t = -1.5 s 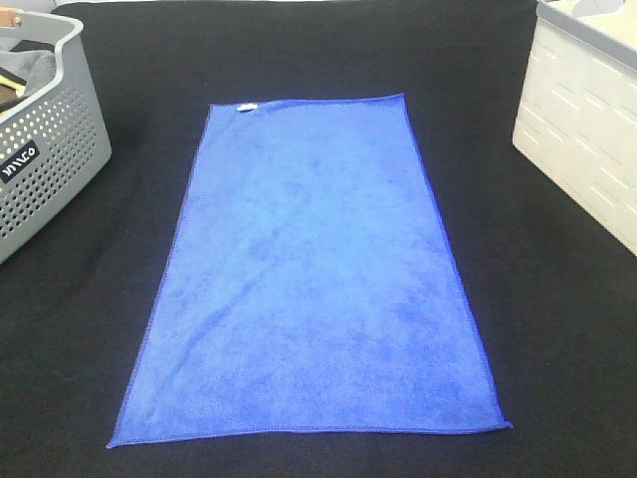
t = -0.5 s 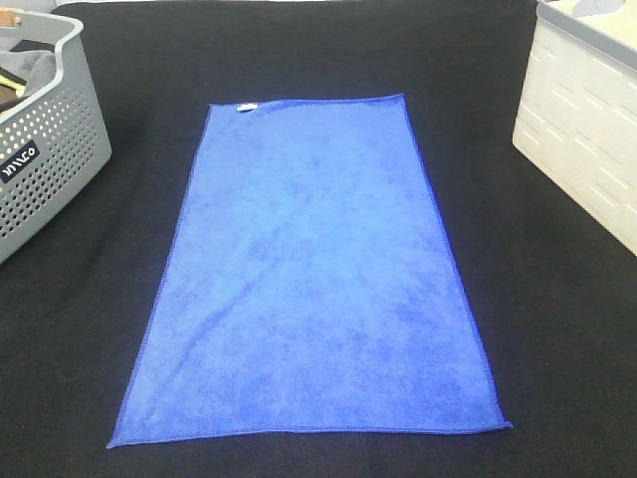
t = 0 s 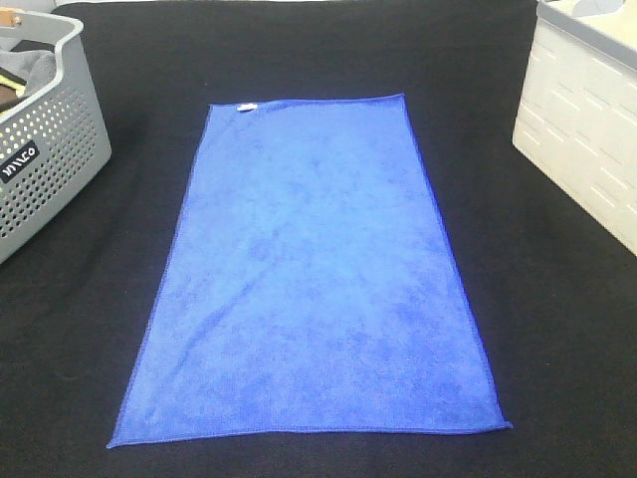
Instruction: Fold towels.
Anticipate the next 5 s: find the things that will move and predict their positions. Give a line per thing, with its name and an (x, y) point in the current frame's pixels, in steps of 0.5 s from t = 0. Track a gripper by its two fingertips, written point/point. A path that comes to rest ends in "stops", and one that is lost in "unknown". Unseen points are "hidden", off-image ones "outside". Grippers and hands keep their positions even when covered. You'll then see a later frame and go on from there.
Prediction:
left gripper: outside outside outside outside outside outside outside (30, 301)/(4, 337) (98, 328)/(44, 364) (151, 359)/(98, 387) (180, 366)/(139, 390)
right gripper: outside outside outside outside outside outside outside (539, 322)/(607, 342) (501, 324)/(562, 345) (469, 339)/(521, 359) (435, 343)/(476, 359)

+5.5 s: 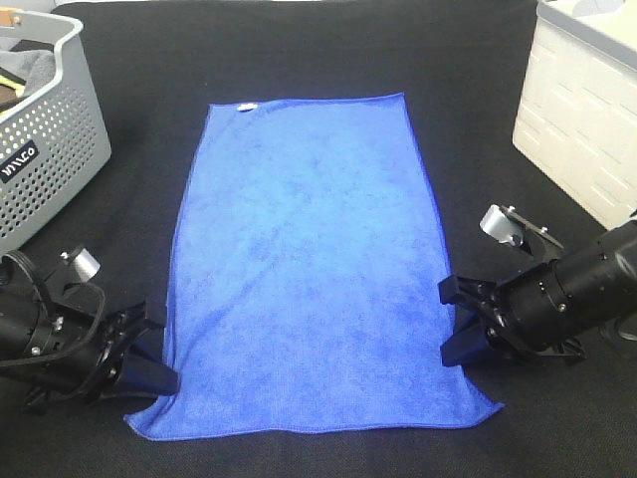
blue towel: (310, 273) (311, 291) (313, 306) (314, 315) (313, 257) (312, 216) (310, 190) (313, 197) stops
left gripper: (177, 382)/(171, 389) (152, 426)/(147, 435) (131, 452)/(126, 461) (116, 457)/(110, 464) (153, 285)/(149, 291) (178, 172)/(174, 178) (190, 115)/(186, 120) (215, 126)/(206, 134) (232, 125)/(202, 140) (222, 159)/(186, 178) (209, 198)/(169, 220)
right gripper: (443, 356)/(449, 361) (469, 408)/(476, 414) (485, 435)/(492, 443) (492, 437)/(499, 445) (454, 253)/(459, 260) (426, 147)/(432, 152) (411, 116)/(417, 120) (412, 133)/(423, 136) (411, 140)/(449, 144) (418, 169)/(460, 175) (426, 200)/(468, 210)

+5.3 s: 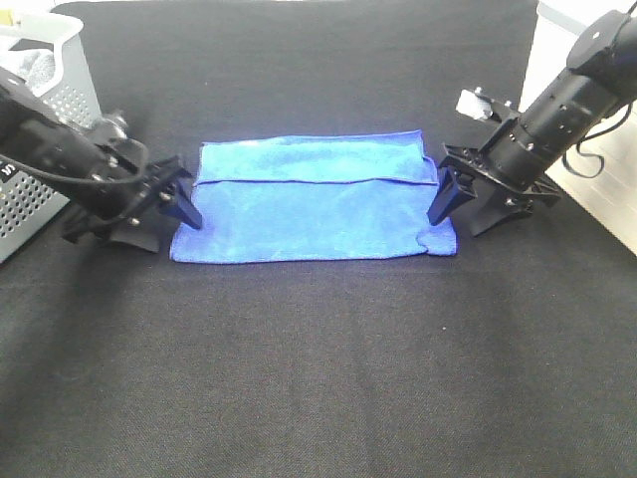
blue towel: (314, 199) (314, 199) (316, 199) (307, 220) (299, 240) (298, 242) (298, 216) stops
left gripper: (200, 224)/(157, 248) (222, 222)/(178, 242) (213, 240)/(205, 240) (184, 263)/(176, 264) (155, 286)/(146, 288) (150, 264)/(142, 266) (163, 202)/(156, 205) (177, 189)/(164, 193) (185, 189)/(148, 202) (189, 195)/(133, 216) (194, 211)/(156, 225)
right gripper: (432, 221)/(473, 233) (420, 225)/(457, 237) (426, 233)/(433, 232) (437, 250)/(444, 249) (449, 268)/(456, 267) (448, 266)/(455, 266) (436, 212)/(443, 214) (427, 199)/(443, 203) (425, 201)/(456, 210) (427, 197)/(468, 211) (429, 197)/(470, 210)

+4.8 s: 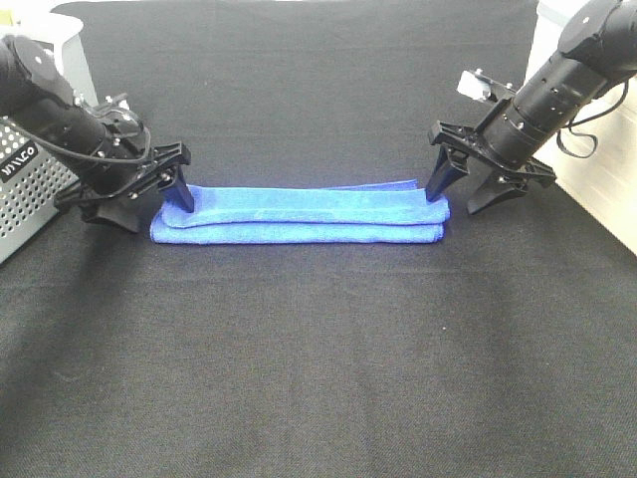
blue towel: (300, 214) (303, 215) (277, 210) (246, 203) (286, 210) (303, 213) (304, 214) (306, 215) (309, 215) stops
left gripper: (192, 208)/(137, 230) (196, 215)/(185, 218) (161, 192)/(153, 194) (163, 151)/(155, 153) (277, 158)/(268, 161) (335, 159)/(315, 167) (336, 118)/(288, 140) (315, 107)/(260, 131) (286, 106)/(233, 130) (259, 106)/(207, 129) (254, 109)/(201, 130)
right gripper: (429, 198)/(470, 211) (429, 196)/(471, 209) (429, 196)/(471, 209) (430, 201)/(472, 216) (433, 196)/(475, 210) (431, 186)/(474, 201) (418, 178)/(457, 197) (393, 179)/(430, 199) (365, 182)/(399, 204) (339, 186)/(372, 208) (358, 189)/(395, 208)

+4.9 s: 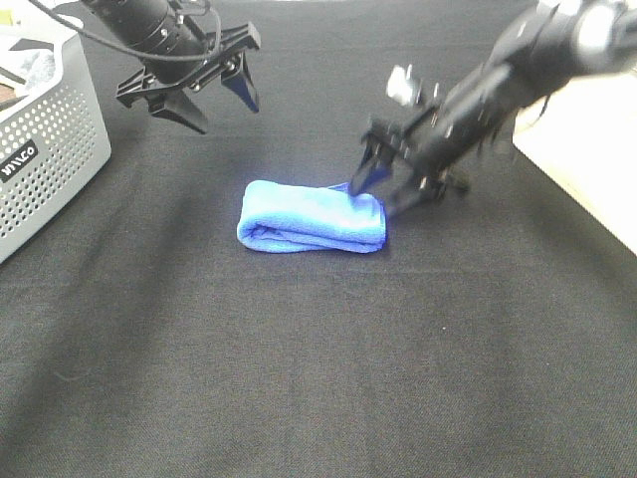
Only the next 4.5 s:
left gripper: (257, 110)/(205, 131) (234, 108)/(178, 123) (198, 57)/(128, 51) outside outside outside outside outside outside outside
right gripper: (352, 192)/(388, 212) (395, 168)/(439, 179) (442, 97)/(495, 107) outside outside outside outside outside outside outside

